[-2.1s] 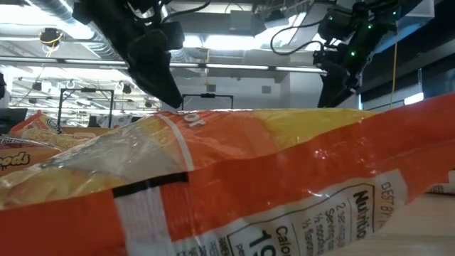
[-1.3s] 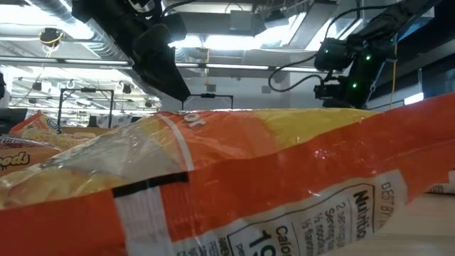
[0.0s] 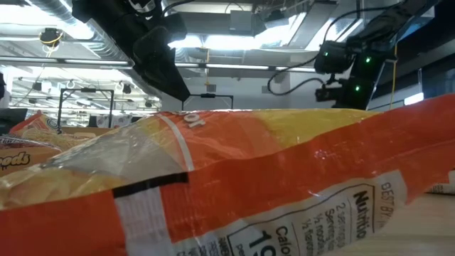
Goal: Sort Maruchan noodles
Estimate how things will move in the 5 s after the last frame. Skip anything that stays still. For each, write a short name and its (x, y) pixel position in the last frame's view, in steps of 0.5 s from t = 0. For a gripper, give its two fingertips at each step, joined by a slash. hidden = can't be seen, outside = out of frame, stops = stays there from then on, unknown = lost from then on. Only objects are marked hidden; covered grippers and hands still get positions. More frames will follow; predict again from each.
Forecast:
robot's left gripper: (186, 99)/(189, 97) (190, 96)/(193, 93) (190, 96)/(193, 93) (190, 96)/(193, 93) (190, 96)/(193, 93) (190, 96)/(193, 93) (191, 95)/(194, 92) (194, 92)/(197, 89) (195, 91)/(198, 87) stops
robot's right gripper: (337, 145)/(337, 145) (334, 124)/(334, 124) (334, 141)/(340, 141) (334, 152)/(340, 155) (332, 153)/(333, 153) (324, 148)/(328, 154) (324, 149)/(327, 153) (325, 155)/(325, 155) (323, 148)/(323, 148) (318, 130)/(318, 130) (315, 122)/(315, 123)

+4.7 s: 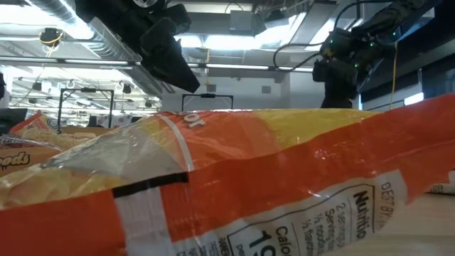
red Saucy Noods noodle packet: hidden hidden hidden hidden hidden hidden hidden hidden (310, 109) (309, 79) (309, 60)
robot's left gripper: (196, 90)/(199, 87) (199, 87)/(203, 82) (202, 95)/(204, 92) (203, 95)/(205, 92) (205, 94)/(207, 90) (206, 92)/(209, 88) (206, 92)/(209, 88) (207, 91)/(210, 87) (209, 88)/(212, 85) (243, 61)/(246, 65) (281, 46)/(282, 60)
robot's right gripper: (317, 118)/(317, 118) (312, 132)/(315, 135) (306, 138)/(315, 145) (308, 158)/(318, 162) (309, 161)/(315, 166) (310, 162)/(314, 165) (310, 158)/(311, 158) (312, 138)/(312, 138) (310, 97)/(310, 97) (301, 74)/(301, 74) (293, 55)/(293, 55)

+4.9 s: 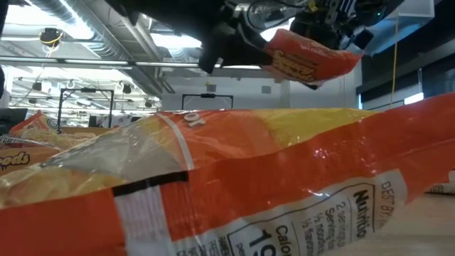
red Saucy Noods noodle packet: (309, 60) (310, 62) (282, 82) (262, 93) (263, 86) (273, 79) (284, 66) (286, 67) (299, 80) (328, 114) hidden
robot's left gripper: (272, 47)/(274, 60) (291, 47)/(294, 57) (290, 53)/(292, 56) (247, 71)/(250, 72) (253, 68)/(257, 67) (255, 67)/(258, 64) (268, 43)/(272, 40) (253, 52)/(259, 51) (209, 50)/(211, 52) (193, 90)/(196, 93) (197, 97)/(201, 99)
robot's right gripper: (293, 54)/(293, 54) (287, 59)/(287, 60) (298, 33)/(291, 55) (309, 27)/(298, 43) (302, 33)/(294, 51) (291, 56)/(279, 78) (280, 69)/(272, 86) (281, 73)/(279, 79) (293, 94)/(294, 96) (319, 127)/(322, 130) (326, 147)/(329, 148)

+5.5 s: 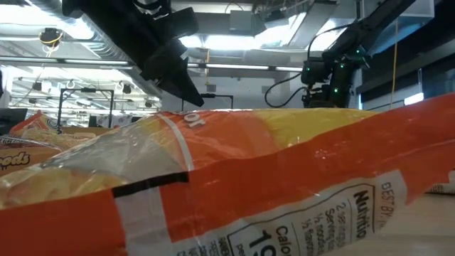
robot's left gripper: (200, 103)/(203, 104) (200, 103)/(203, 104) (200, 103)/(203, 105) (202, 102)/(204, 103) (211, 95)/(216, 95) (226, 100)/(224, 85) (171, 93)/(172, 83) (190, 123)/(207, 121) (207, 157)/(218, 158) (228, 86)/(222, 83) (186, 133)/(183, 131)
robot's right gripper: (321, 145)/(329, 146) (321, 142)/(330, 143) (331, 136)/(339, 132) (334, 133)/(343, 128) (329, 91)/(335, 95) (370, 59)/(354, 88) (379, 35)/(346, 84) (341, 102)/(330, 117) (319, 127)/(313, 129) (287, 88)/(280, 105) (245, 106)/(256, 136)

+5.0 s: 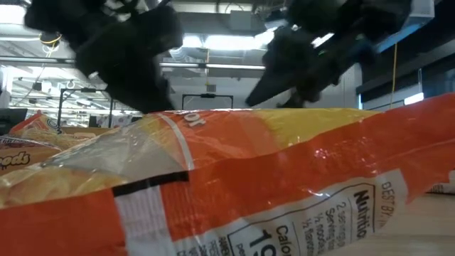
red Saucy Noods noodle packet: hidden hidden hidden hidden (260, 107) (313, 99) (326, 122) hidden hidden hidden hidden
robot's left gripper: (186, 133)/(183, 131) (186, 169)/(184, 175) (190, 166)/(189, 172) (187, 153)/(181, 157) (174, 126)/(165, 127) (178, 126)/(172, 127) (179, 125)/(173, 126) (179, 125)/(174, 125) (178, 126)/(171, 126) (179, 125)/(172, 124) (185, 118)/(179, 115)
robot's right gripper: (245, 106)/(256, 136) (230, 138)/(244, 172) (220, 136)/(231, 163) (222, 136)/(225, 147) (257, 90)/(259, 97) (316, 86)/(320, 89) (323, 121)/(326, 122) (327, 142)/(331, 141) (333, 141)/(340, 137) (334, 128)/(342, 125) (341, 84)/(348, 90)

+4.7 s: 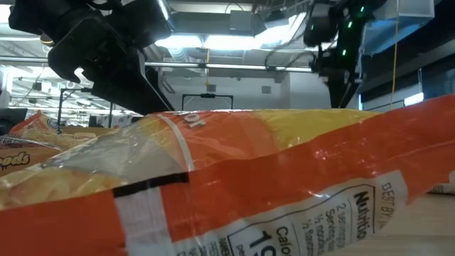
red and white ramen packet: (442, 179) (442, 179) (442, 179) (435, 183) hidden hidden hidden (251, 121) (236, 121) (238, 121) (245, 127)
robot's left gripper: (181, 123)/(174, 121) (185, 118)/(180, 113) (181, 99)/(175, 82) (166, 91)/(157, 61) (172, 88)/(169, 61) (193, 94)/(199, 79) (221, 145)/(232, 141) (213, 177)/(224, 179) stops
robot's right gripper: (333, 110)/(341, 108) (373, 73)/(375, 87) outside outside (329, 154)/(330, 155) (235, 133)/(235, 134) (278, 132)/(278, 133) (286, 124)/(291, 146) (247, 72)/(254, 107) (221, 91)/(239, 109) (229, 131)/(248, 136)

